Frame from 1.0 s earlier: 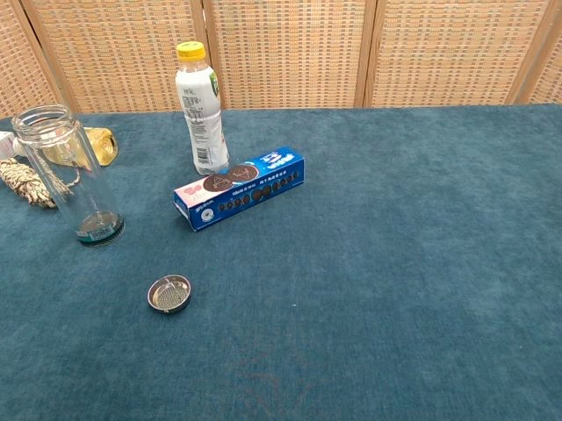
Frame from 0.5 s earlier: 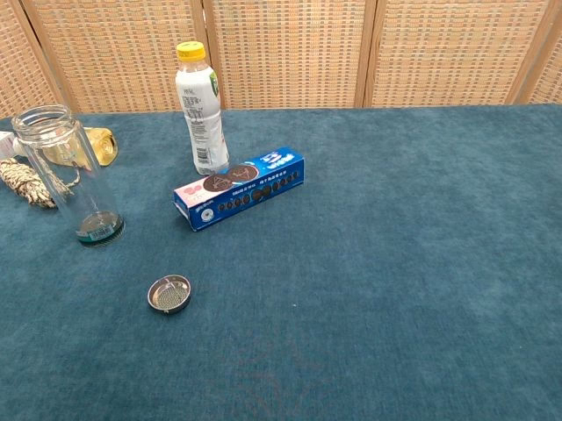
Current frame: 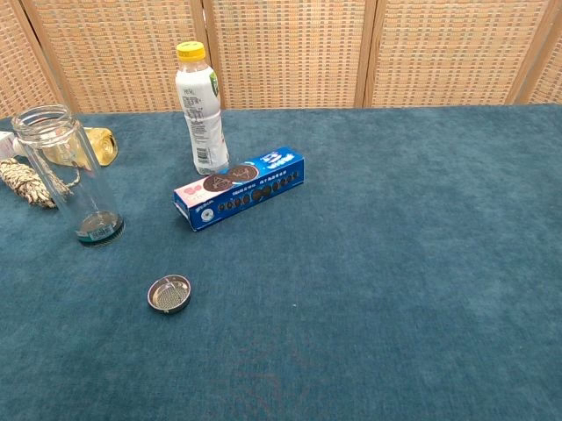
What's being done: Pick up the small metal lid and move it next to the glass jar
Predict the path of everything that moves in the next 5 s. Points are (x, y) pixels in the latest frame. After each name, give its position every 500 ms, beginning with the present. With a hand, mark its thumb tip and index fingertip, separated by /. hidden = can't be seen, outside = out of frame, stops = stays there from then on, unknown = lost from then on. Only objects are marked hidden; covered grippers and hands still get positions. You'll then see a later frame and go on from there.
small round metal mesh lid: (169, 295) (169, 295) (169, 295) (169, 295) (169, 295) (169, 295) (169, 295) (169, 295) (169, 295) (169, 294) (168, 279)
silver and black robot hand: outside outside (0, 203)/(46, 117) (69, 258)/(108, 213) (122, 258)/(143, 234) (145, 283)/(162, 263) (162, 285)/(175, 270) (167, 286)/(176, 275) (169, 286)/(174, 279) (169, 282)/(171, 278) (165, 267)/(167, 263)

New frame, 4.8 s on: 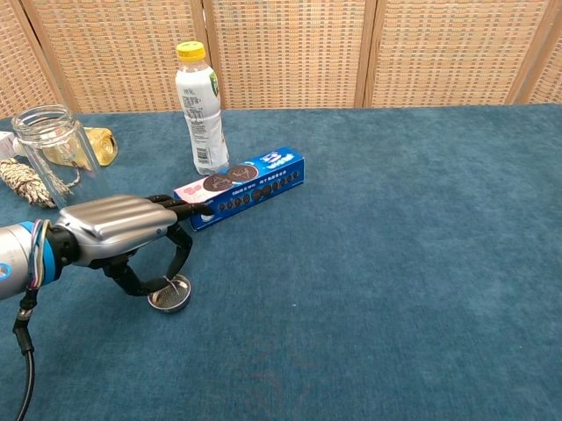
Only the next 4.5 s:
small round metal mesh lid: (169, 294) (166, 257) (137, 168) (74, 68) (42, 85) (34, 103) (39, 114) (40, 117) (45, 125) (45, 125)
silver and black robot hand: (168, 281)/(169, 277) (162, 247)/(163, 243) (132, 153)/(133, 146) (69, 47)/(67, 41) (36, 67)/(34, 61) (29, 86)/(27, 81) (34, 98)/(32, 94) (30, 103)/(28, 99) (25, 99)/(54, 82) (0, 83)/(25, 16)

